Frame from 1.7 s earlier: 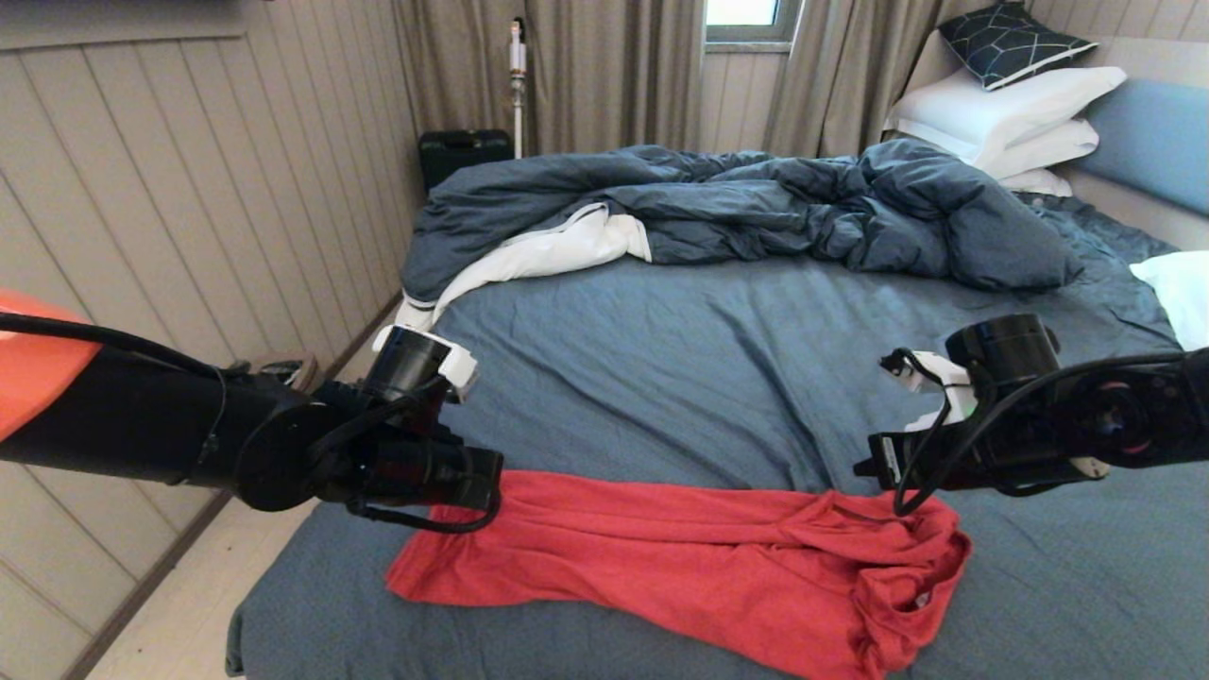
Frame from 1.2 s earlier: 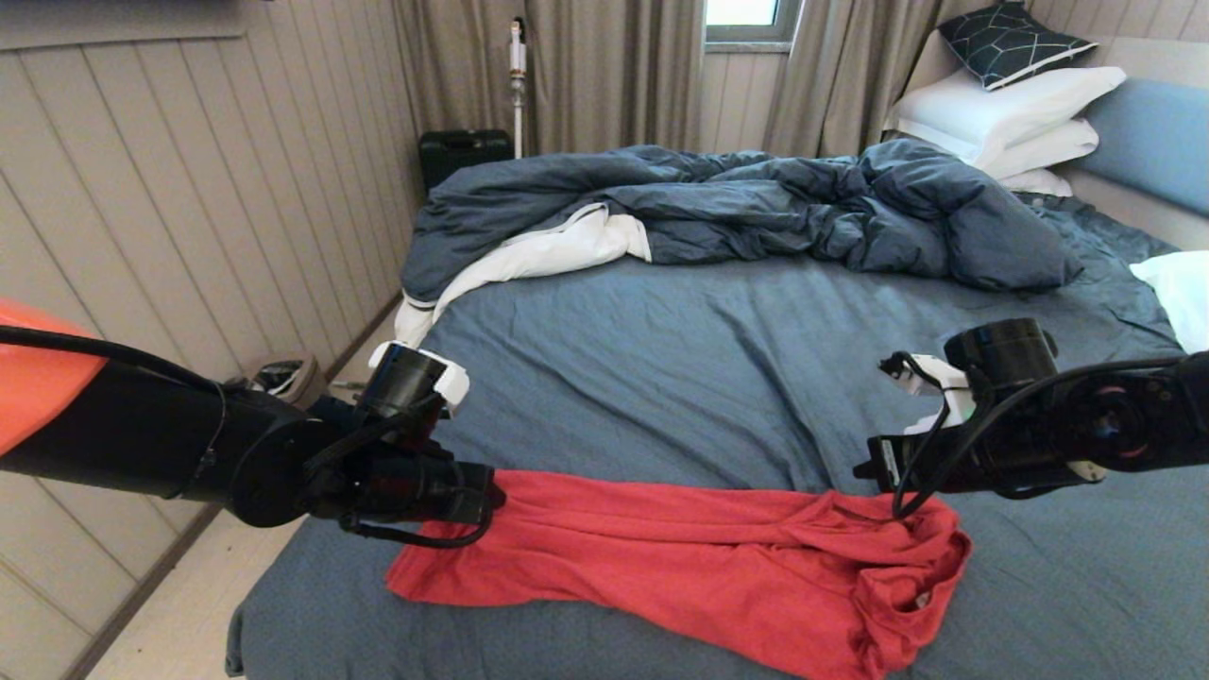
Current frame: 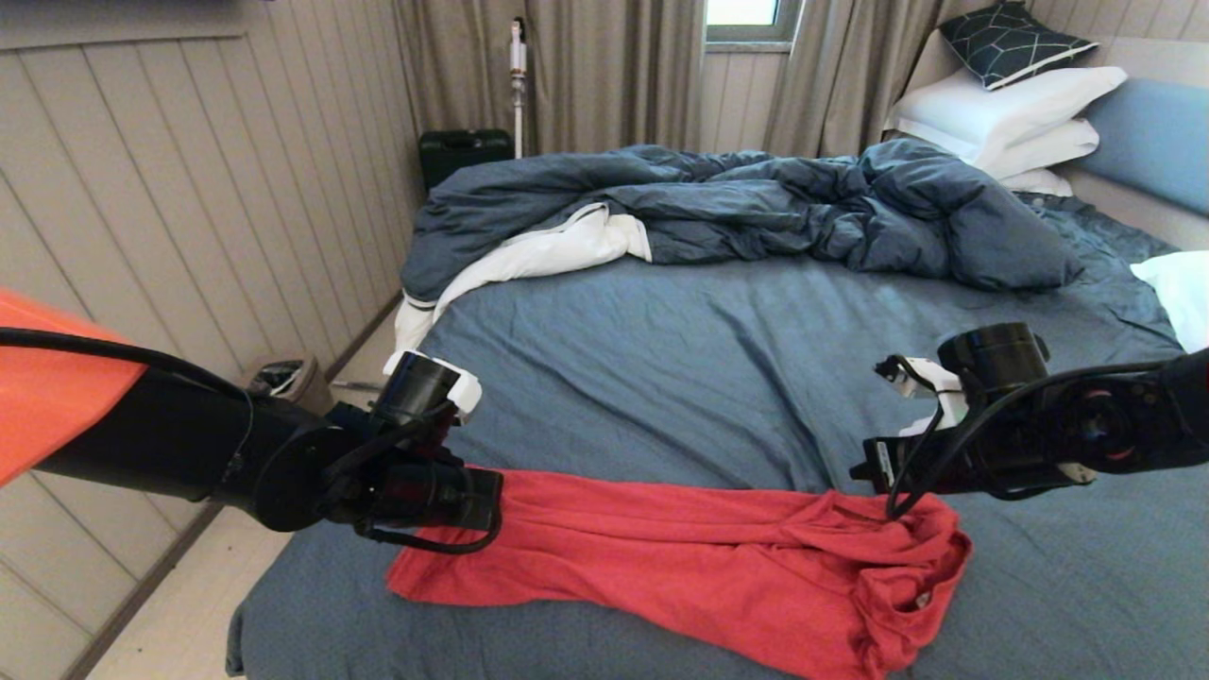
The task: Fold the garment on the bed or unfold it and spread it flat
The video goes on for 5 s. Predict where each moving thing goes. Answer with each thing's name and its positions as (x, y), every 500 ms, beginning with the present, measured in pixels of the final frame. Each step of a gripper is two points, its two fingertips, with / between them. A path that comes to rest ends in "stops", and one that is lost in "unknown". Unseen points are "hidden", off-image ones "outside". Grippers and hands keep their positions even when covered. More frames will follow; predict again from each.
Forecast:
red T-shirt: (708, 559) (700, 556) (673, 536) (673, 536) (673, 536) (673, 535) (674, 531) (679, 524) (682, 521) (687, 526) (689, 529)
robot's left gripper: (473, 508)/(475, 508) (469, 456)/(470, 456) (467, 370)/(468, 369) (481, 365)/(483, 365) (479, 367)/(481, 367) (478, 368)/(479, 368) (471, 364)/(473, 364) (466, 361)/(467, 360) (460, 357)/(461, 357) (449, 363)/(471, 359) (416, 371)/(472, 359)
robot's right gripper: (856, 481)/(859, 481) (856, 482)/(859, 482) (854, 482)/(857, 482) (841, 501)/(843, 501) (804, 526)/(807, 525) (796, 542)/(799, 541) (813, 508)/(816, 508) (818, 436)/(821, 436) (827, 393)/(830, 393) (838, 381)/(840, 381) (846, 382)/(848, 382)

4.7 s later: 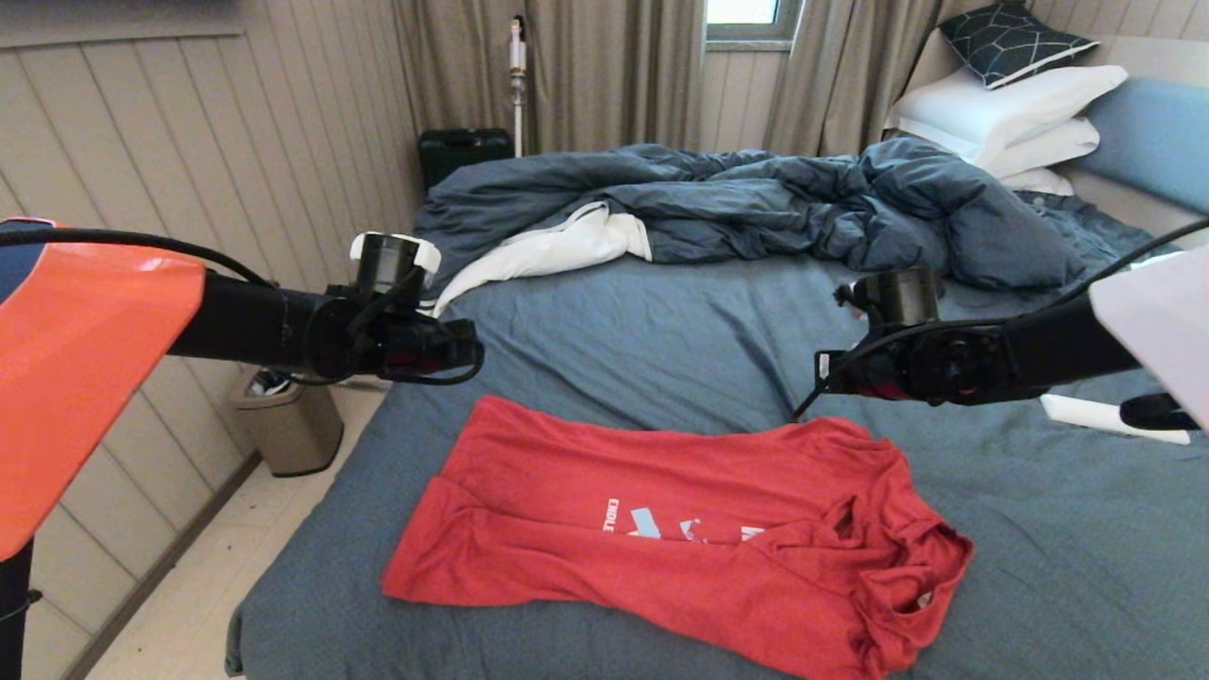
robot's left gripper: (436, 363)/(477, 356) (402, 417)/(454, 405) (402, 518)/(404, 518) (404, 546)/(406, 546) (405, 550)/(407, 549) stops
robot's right gripper: (841, 377)/(844, 377) (860, 413)/(862, 413) (907, 489)/(910, 489) (911, 517)/(914, 518) (903, 526)/(906, 526) (884, 530)/(907, 531) (863, 540)/(928, 543) (860, 557)/(918, 559) (888, 548)/(891, 548) (915, 550)/(917, 550) outside

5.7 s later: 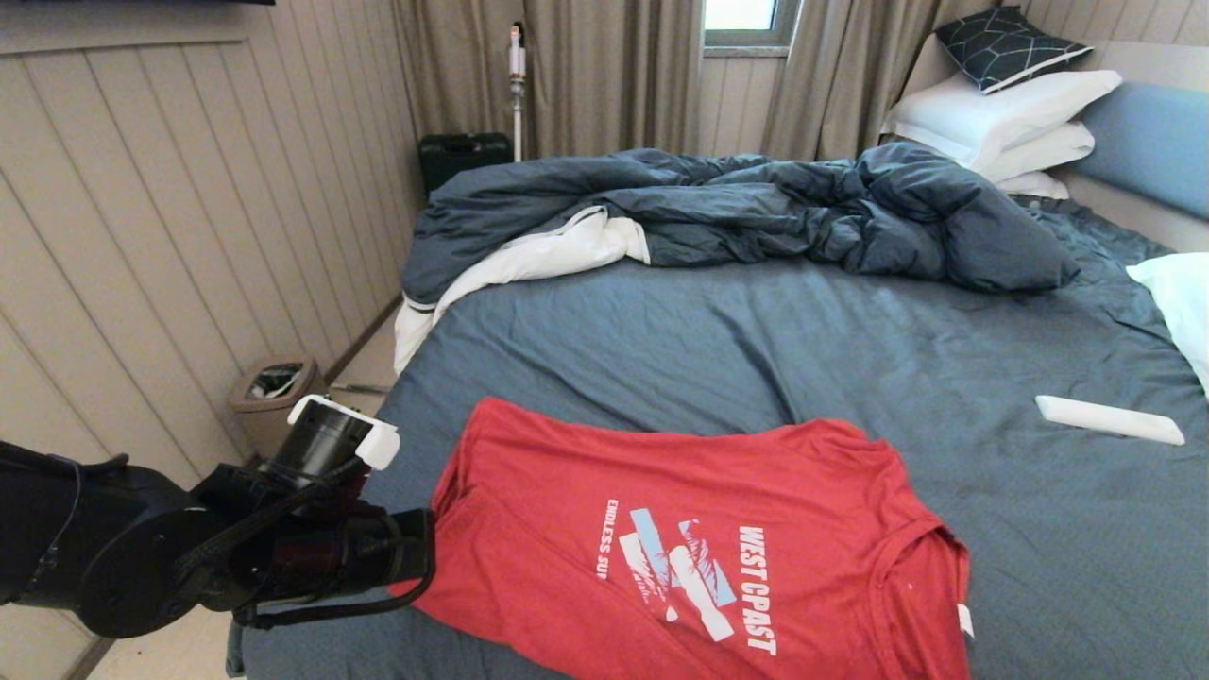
robot's left gripper: (414, 561)/(416, 560) (416, 560)/(417, 559) (427, 527)/(429, 527) (458, 484)/(460, 483) (508, 505)/(510, 505) (526, 496)/(527, 496) (498, 522)/(500, 522) (474, 565)/(476, 566) (453, 614)/(455, 615) (415, 652)/(418, 652) (468, 565)/(470, 565)
robot's right gripper: outside outside (946, 509)/(1009, 519) (932, 464)/(935, 464) (908, 491)/(911, 491) (888, 517)/(890, 517) stops

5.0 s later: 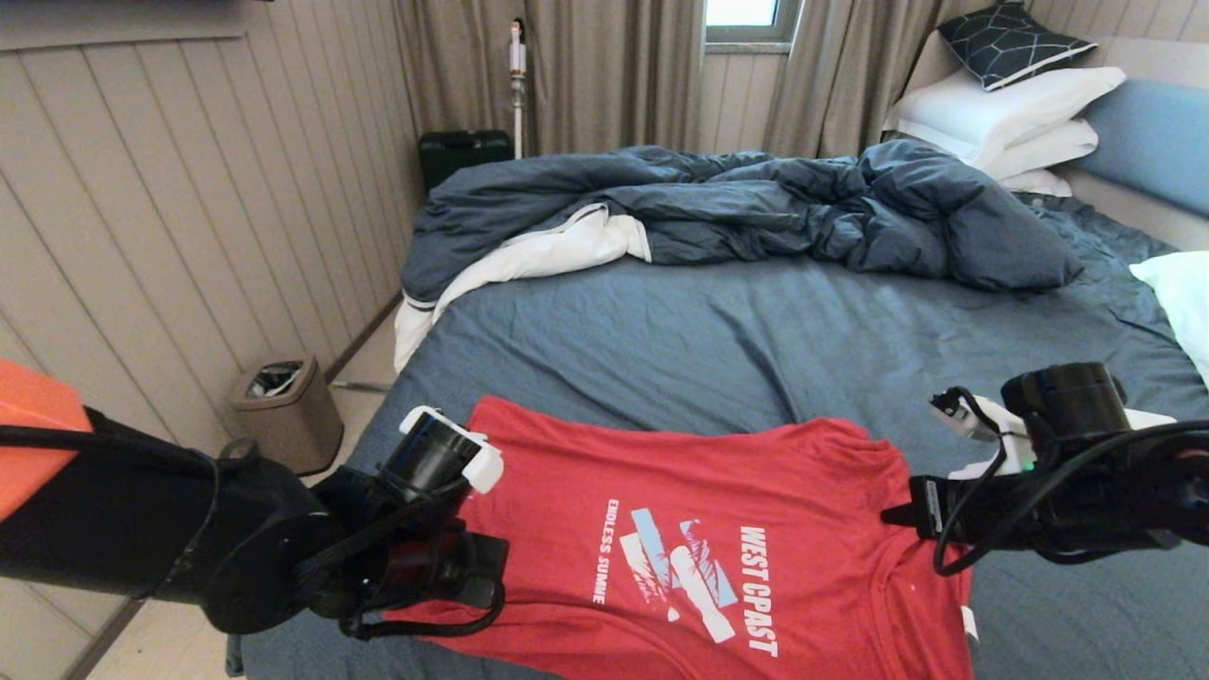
robot's left gripper: (468, 565)/(470, 565) (481, 587)/(483, 587) (455, 633)/(456, 633) outside (467, 568)/(469, 569) (429, 507)/(431, 507) (421, 508)/(423, 507) (417, 510)/(419, 510) (414, 517)/(416, 517) stops
robot's right gripper: (886, 526)/(889, 526) (887, 528)/(889, 528) (884, 519)/(886, 520) (883, 520)/(885, 521) (895, 508)/(899, 509) (909, 488)/(958, 497) (886, 484)/(951, 499) (868, 487)/(937, 502) (854, 490)/(928, 502) (864, 491)/(900, 495) (881, 442)/(883, 442)

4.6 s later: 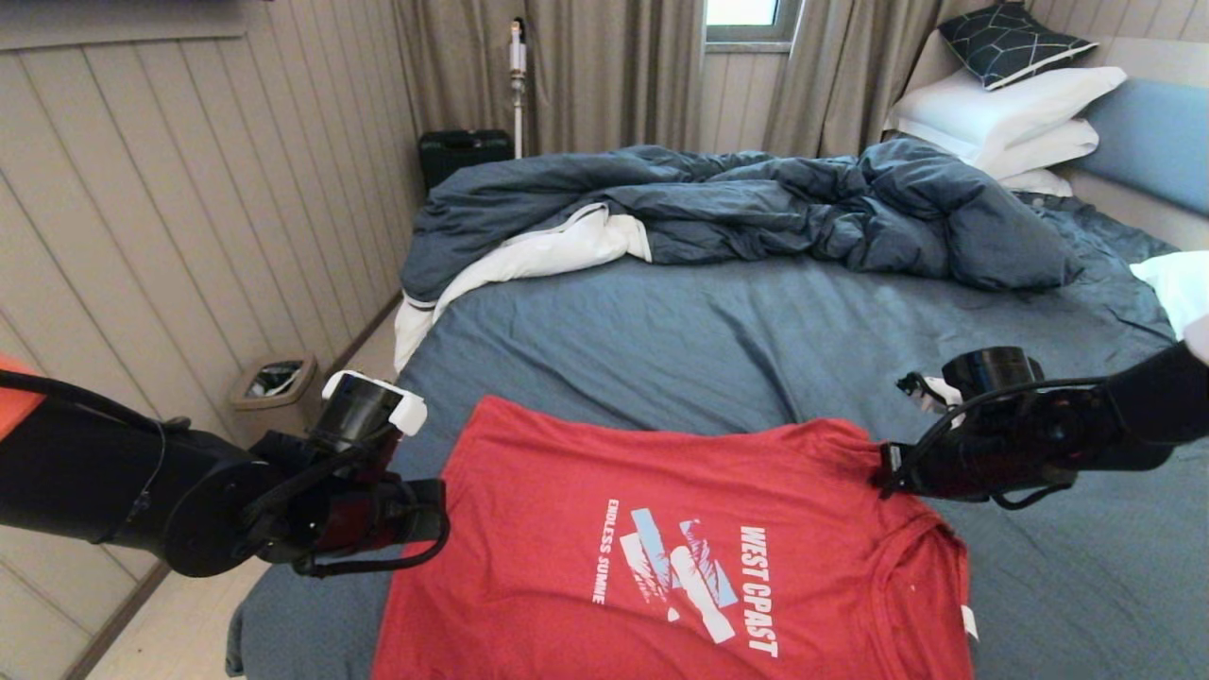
red T-shirt: (680, 559) (684, 554) (707, 547) (722, 542) stops
robot's right gripper: (874, 488)/(887, 489) (883, 426)/(886, 427) (889, 382)/(891, 382) (891, 372)/(893, 372) (890, 376)/(892, 376) (900, 389)/(903, 389) (880, 387)/(927, 390) (903, 433)/(960, 445) (973, 568)/(976, 568) (981, 597)/(984, 597) (979, 595)/(982, 595)

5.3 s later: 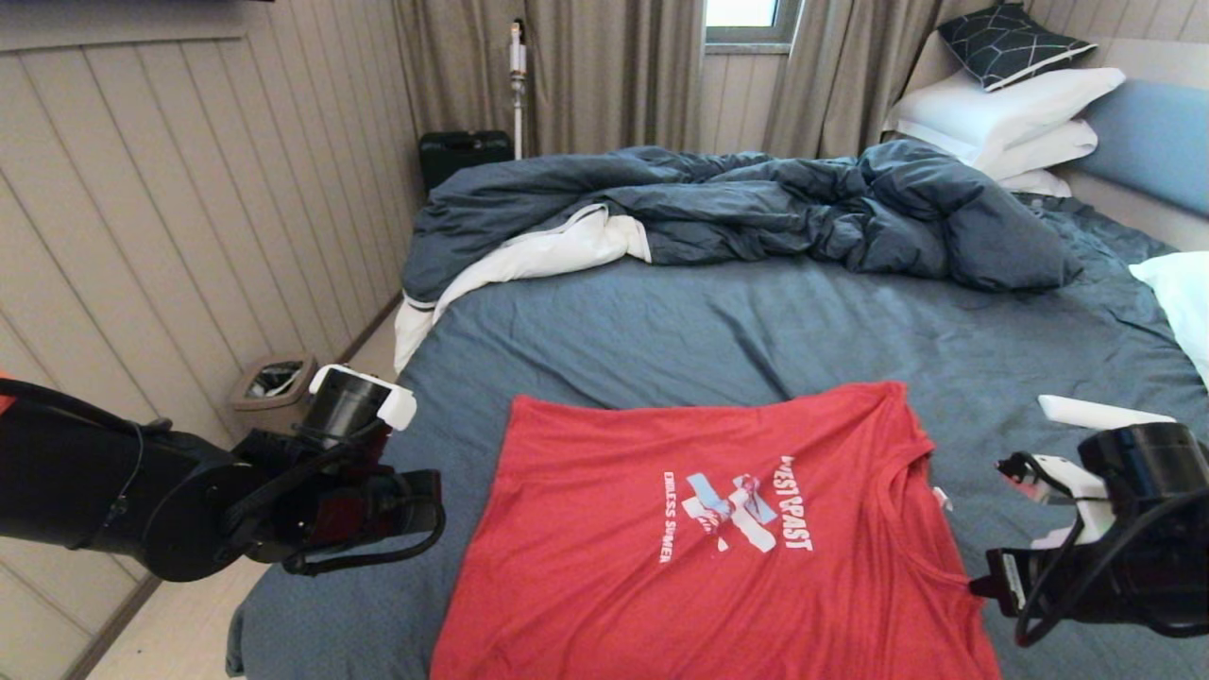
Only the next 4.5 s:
red T-shirt: (722, 544) (722, 544) (722, 544) (723, 544) (733, 544) (747, 544) stops
robot's right gripper: (975, 597)/(987, 598) (946, 595)/(1009, 597) (929, 601)/(984, 602) (953, 599)/(956, 599) (1003, 550)/(1006, 550) (1021, 529)/(1024, 529) (1019, 548)/(1022, 548) (1008, 559)/(1035, 559) (981, 508)/(1053, 518) (929, 436)/(1008, 453)

